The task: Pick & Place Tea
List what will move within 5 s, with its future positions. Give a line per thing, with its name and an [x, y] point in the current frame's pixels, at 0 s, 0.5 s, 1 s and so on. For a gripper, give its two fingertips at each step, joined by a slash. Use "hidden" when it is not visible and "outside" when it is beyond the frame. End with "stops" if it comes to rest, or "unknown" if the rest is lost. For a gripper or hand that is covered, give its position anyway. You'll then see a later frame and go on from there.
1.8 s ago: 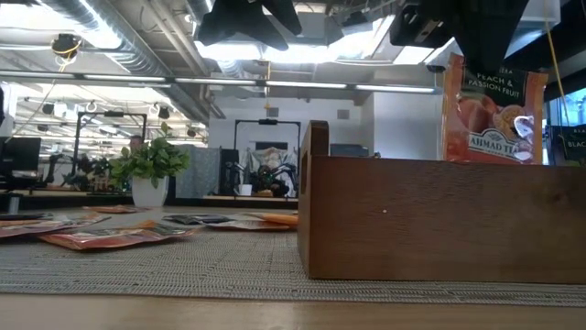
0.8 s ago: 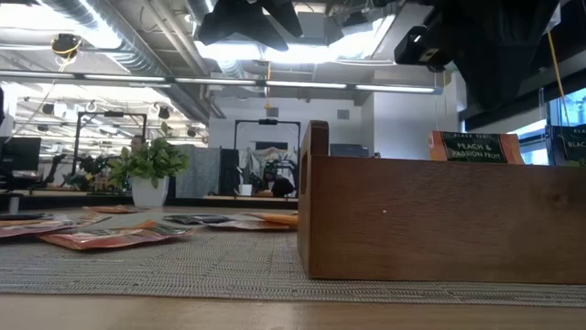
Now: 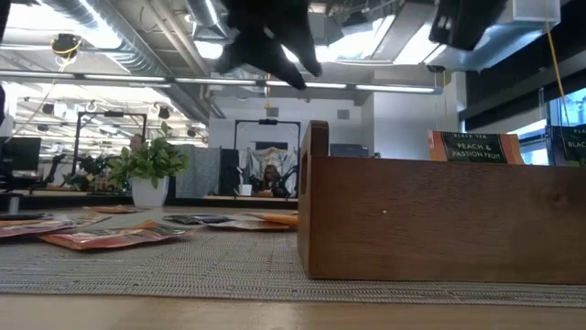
robot's left gripper: [307, 89]/[320, 77] [298, 141]/[310, 130] [292, 148]/[303, 138] [357, 169]/[370, 156] [367, 197]/[381, 185] [371, 194]/[385, 182] [372, 202]/[387, 189] [372, 222]/[389, 209] [381, 219]/[399, 205] [381, 225]/[400, 210] [388, 218]/[405, 203]
robot's right gripper: [461, 30]/[457, 37] [438, 112]/[438, 117] [405, 108]/[404, 114] [419, 121]/[417, 137] [444, 188]/[438, 190] [460, 229]/[451, 225] stops

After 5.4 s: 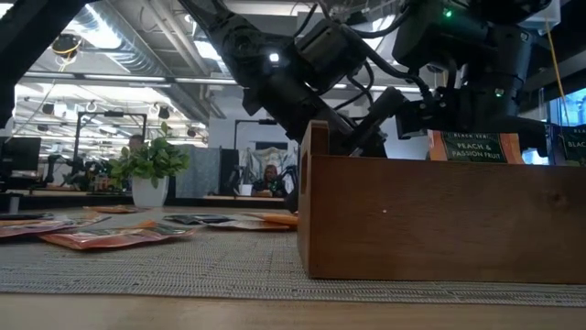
white and orange Tazo tea packet: hidden hidden hidden hidden hidden [419, 47] [383, 9] [365, 51] [364, 107] [362, 124] [361, 124]
robot's left gripper: [388, 217]/[404, 203] [394, 212]/[400, 208] [396, 208]/[397, 207] [400, 190]/[400, 189] [393, 152]/[393, 152] [396, 1]/[397, 1] outside [347, 27]/[347, 27] [354, 75]/[354, 75] [356, 86]/[356, 86] [354, 89]/[354, 89]
robot's right gripper: [462, 232]/[453, 229] [461, 232]/[452, 228] [453, 219]/[443, 216] [453, 186]/[444, 185] [443, 65]/[437, 76] outside/[455, 19] [450, 31]/[445, 46] [440, 57]/[436, 69] [440, 59]/[436, 71] [444, 63]/[439, 74] [445, 64]/[440, 75]

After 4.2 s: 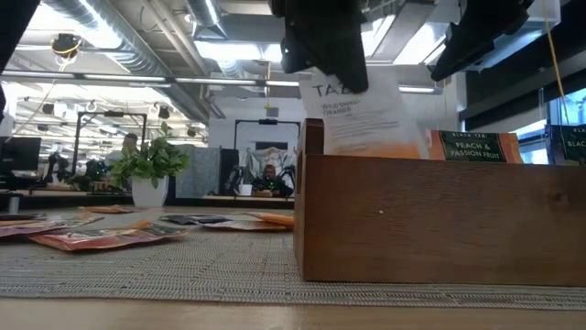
white and orange Tazo tea packet: [363, 125] [362, 124] [360, 124] [355, 126] [368, 175] stops
robot's left gripper: [355, 89]/[355, 89] [355, 85]/[355, 85] [353, 88]/[353, 88] [347, 91]/[347, 91] [346, 96]/[349, 90] [338, 50]/[340, 42] [315, 57]/[317, 51] [302, 115]/[304, 111] [290, 129]/[293, 126] [300, 170]/[301, 170] [294, 212]/[294, 212]
robot's right gripper: [441, 60]/[436, 72] [445, 64]/[440, 75] [445, 64]/[440, 75] [445, 64]/[440, 75] [445, 64]/[440, 75] [445, 64]/[440, 75] [436, 58]/[432, 70] [377, 54]/[381, 66] [360, 100]/[367, 108] [352, 141]/[362, 148] [341, 185]/[352, 190]

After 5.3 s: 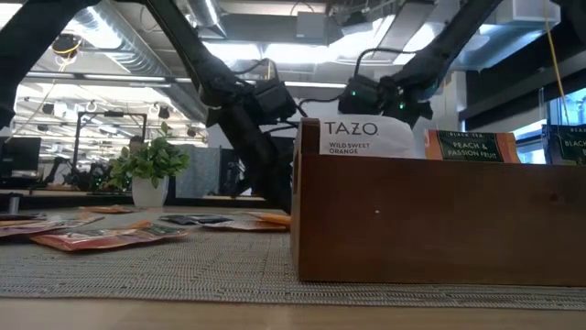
white and orange Tazo tea packet: hidden hidden hidden hidden hidden hidden hidden hidden hidden [356, 71] [383, 3]
robot's left gripper: [295, 212]/[295, 212] [295, 212]/[295, 212] [295, 213]/[295, 213] [294, 214]/[294, 214] [295, 214]/[296, 214] [294, 214]/[294, 214] [292, 216]/[292, 216] [291, 216]/[291, 216] [288, 189]/[288, 189] [293, 67]/[293, 66] [289, 55]/[289, 55]
robot's right gripper: [342, 204]/[355, 210] [332, 204]/[344, 212] [322, 208]/[333, 218] [326, 206]/[334, 213] [325, 202]/[335, 212] [318, 195]/[332, 210] [319, 197]/[330, 209] [322, 200]/[327, 205] [322, 175]/[322, 175] [368, 55]/[368, 55] outside

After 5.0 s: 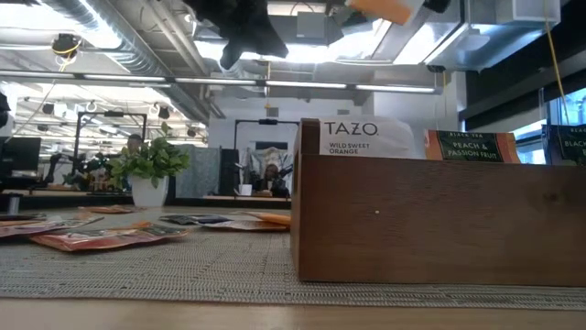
white and orange Tazo tea packet: [383, 3] [395, 11] [386, 100] [383, 104] [381, 118] [373, 175] stops
robot's left gripper: [289, 55]/[289, 55] [287, 38]/[287, 38] [280, 12]/[280, 12] [278, 8]/[278, 7] [282, 25]/[282, 25] [286, 41]/[286, 40] [285, 42]/[285, 41] [299, 109]/[299, 109] [307, 172]/[308, 172] [318, 209]/[318, 209] [316, 214]/[316, 214]
robot's right gripper: outside outside [411, 65]/[410, 66] [407, 71]/[406, 72] [407, 71]/[406, 72] [410, 68]/[403, 76] [404, 32]/[398, 42] [368, 95]/[367, 101] [342, 134]/[342, 138] [343, 157]/[342, 158] [345, 169]/[344, 171]

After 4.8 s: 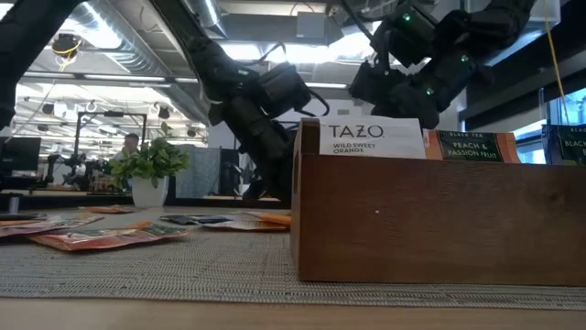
robot's left gripper: [316, 214]/[316, 214] [315, 215]/[315, 214] [314, 215]/[314, 215] [314, 215]/[314, 215] [314, 215]/[314, 215] [314, 215]/[314, 215] [319, 179]/[320, 178] [315, 78]/[315, 77] outside outside outside
robot's right gripper: [346, 168]/[345, 169] [347, 177]/[340, 172] [347, 205]/[334, 188] [340, 203]/[329, 184] [336, 197]/[329, 186] [332, 194]/[331, 193] [326, 180]/[326, 179] [351, 73]/[351, 74] outside outside outside

